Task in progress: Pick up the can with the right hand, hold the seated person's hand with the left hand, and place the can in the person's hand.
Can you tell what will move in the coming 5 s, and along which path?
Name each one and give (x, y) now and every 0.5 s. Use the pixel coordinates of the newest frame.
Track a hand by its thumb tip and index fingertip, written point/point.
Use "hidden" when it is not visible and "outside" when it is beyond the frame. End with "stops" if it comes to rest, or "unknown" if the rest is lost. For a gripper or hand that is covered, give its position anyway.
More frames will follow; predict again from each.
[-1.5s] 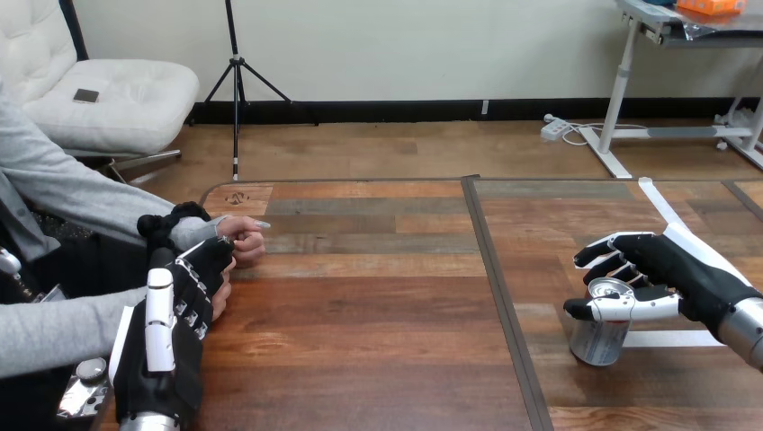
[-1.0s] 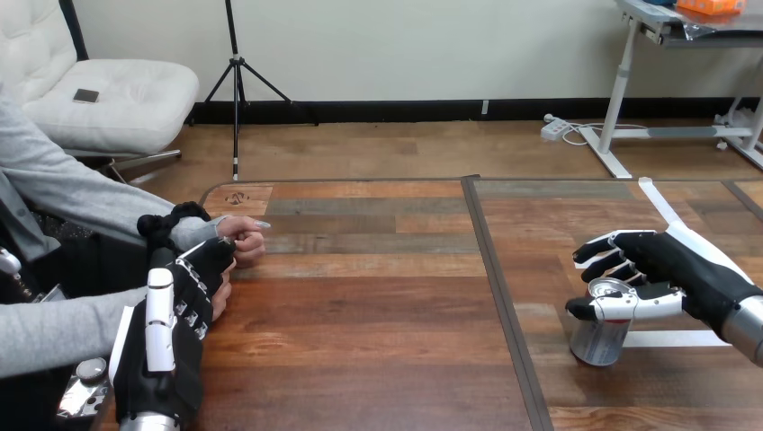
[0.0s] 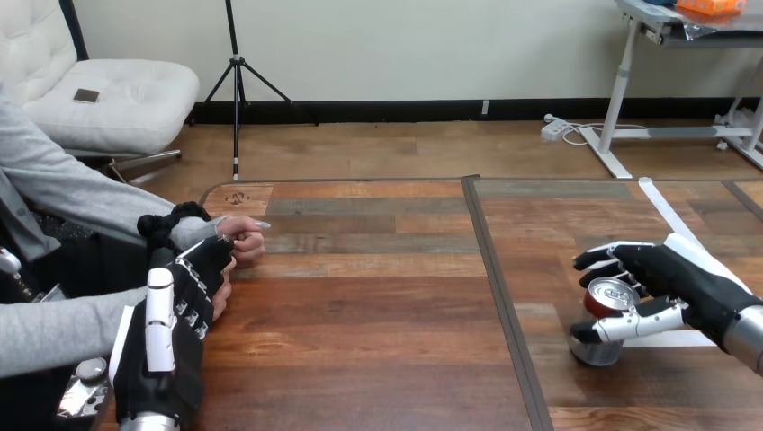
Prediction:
right robot hand: (571, 330)/(575, 265) (575, 334)/(579, 269) (580, 337)/(583, 273) (583, 341)/(587, 276) (585, 341)/(588, 277) (587, 342)/(589, 277) (590, 341)/(591, 280) (593, 340)/(595, 285) (592, 342)/(600, 287) (592, 342)/(603, 286) (595, 339)/(607, 284)

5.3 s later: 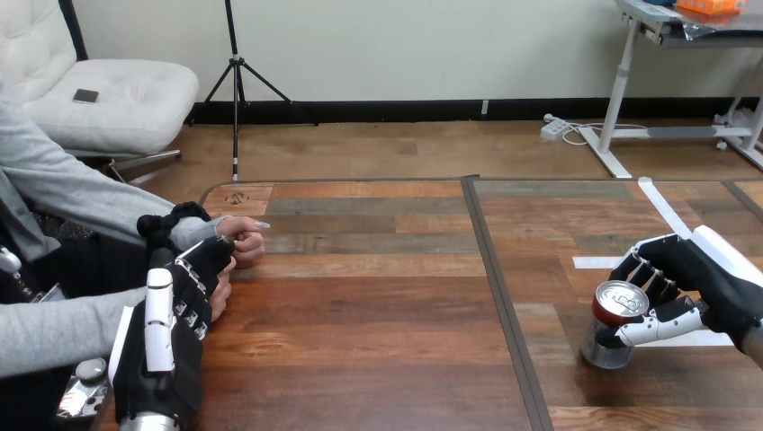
left robot hand: (162, 250)/(229, 242) (162, 250)/(229, 242) (175, 244)/(231, 238) (235, 248)/(246, 231) (253, 249)/(221, 177) (263, 253)/(205, 145) (261, 259)/(203, 148) (259, 265)/(200, 150) (260, 301)/(217, 195) (256, 331)/(225, 230) (248, 357)/(232, 258)
human hand on the right: (234, 260)/(222, 280) (234, 260)/(222, 280) (232, 256)/(224, 274) (231, 255)/(222, 274) (236, 248)/(225, 271) (240, 247)/(228, 272) (243, 256)/(233, 281) (247, 264)/(237, 289) (275, 284)/(256, 306) (287, 286)/(264, 310) (288, 286)/(266, 311)

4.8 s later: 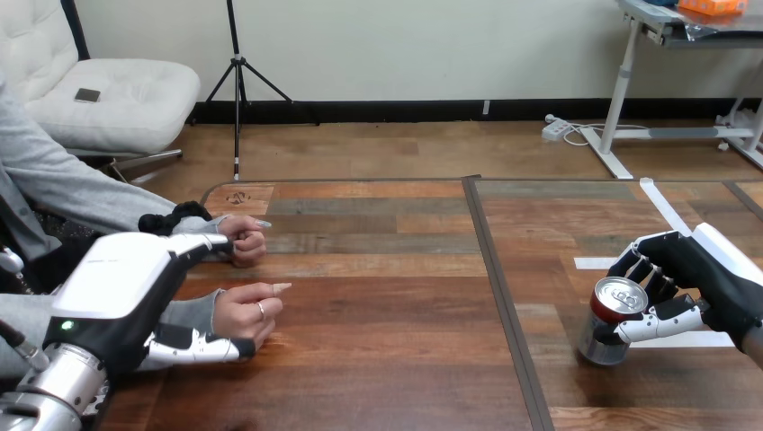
left robot hand: (254, 348)/(232, 248) (240, 372)/(232, 273) (227, 389)/(230, 292) (211, 394)/(218, 299) (200, 391)/(210, 296) (186, 393)/(192, 295) (179, 385)/(178, 288) (163, 376)/(160, 280) (156, 369)/(147, 271) (157, 361)/(146, 264) (159, 352)/(145, 256)

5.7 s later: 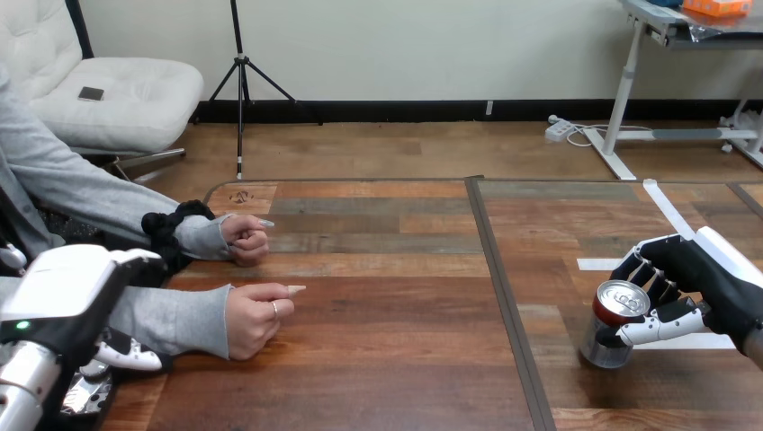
left robot hand: (168, 362)/(165, 267) (179, 368)/(175, 276) (188, 368)/(185, 277) (194, 366)/(192, 275) (199, 364)/(199, 272) (202, 362)/(203, 272) (201, 363)/(204, 274) (199, 363)/(205, 276) (197, 365)/(205, 278) (194, 364)/(203, 279) (191, 361)/(199, 279)
human hand on the right: (303, 288)/(279, 311) (308, 290)/(282, 312) (312, 294)/(286, 314) (315, 296)/(289, 315) stops

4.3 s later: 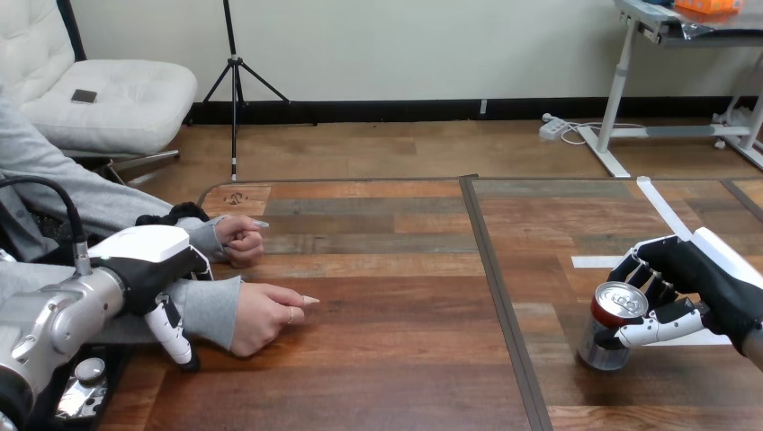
left robot hand: (195, 366)/(205, 279) (193, 363)/(201, 279) (186, 356)/(192, 279) (180, 352)/(185, 279) (180, 353)/(186, 278) (185, 345)/(188, 275) (189, 329)/(187, 269) (192, 321)/(190, 264) (195, 316)/(193, 260) (198, 312)/(195, 256) (202, 304)/(198, 249)
human hand on the right: (317, 301)/(290, 317) (318, 301)/(290, 316) (318, 300)/(290, 314) (316, 299)/(290, 313) (317, 299)/(291, 313) (318, 298)/(293, 312) (317, 294)/(294, 309) (317, 291)/(295, 307) (318, 285)/(300, 303) (321, 279)/(306, 299) (325, 260)/(329, 285)

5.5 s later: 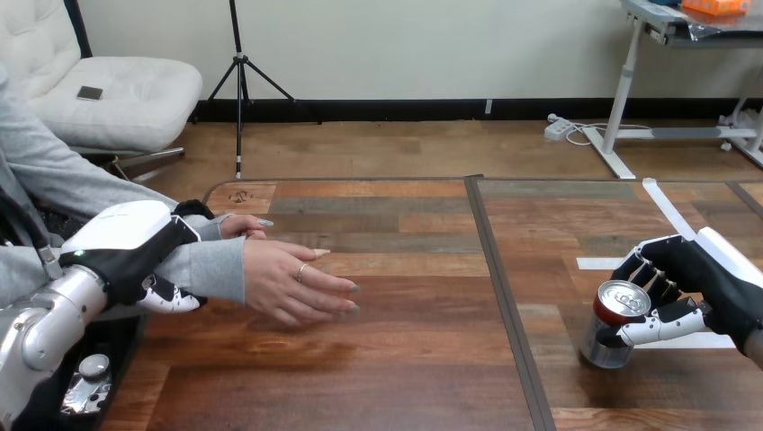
silver and red can: (615, 324) (615, 324) (616, 323) (614, 319) (602, 308) (581, 295) (566, 290) (557, 287) (551, 285) (537, 279) (522, 273)
left robot hand: (204, 301)/(200, 246) (208, 294)/(200, 238) (211, 286)/(202, 230) (216, 283)/(207, 224) (224, 283)/(213, 224) (235, 279)/(222, 221) (250, 277)/(235, 219) (261, 277)/(246, 219) (266, 281)/(251, 222) (271, 283)/(256, 224) (276, 285)/(262, 226)
right robot hand: (598, 337)/(612, 281) (598, 337)/(612, 281) (598, 336)/(612, 280) (596, 331)/(611, 276) (584, 321)/(600, 265) (564, 309)/(581, 253) (548, 304)/(565, 248) (539, 301)/(556, 245) (533, 299)/(550, 243) (519, 293)/(536, 238) (505, 287)/(521, 233)
human hand on the right: (328, 251)/(356, 287) (329, 239)/(360, 278) (330, 228)/(364, 268) (334, 225)/(368, 261) (341, 227)/(375, 256) (351, 222)/(383, 247) (365, 221)/(399, 250) (376, 224)/(412, 259) (382, 230)/(418, 272) (386, 232)/(422, 275) (391, 234)/(427, 279)

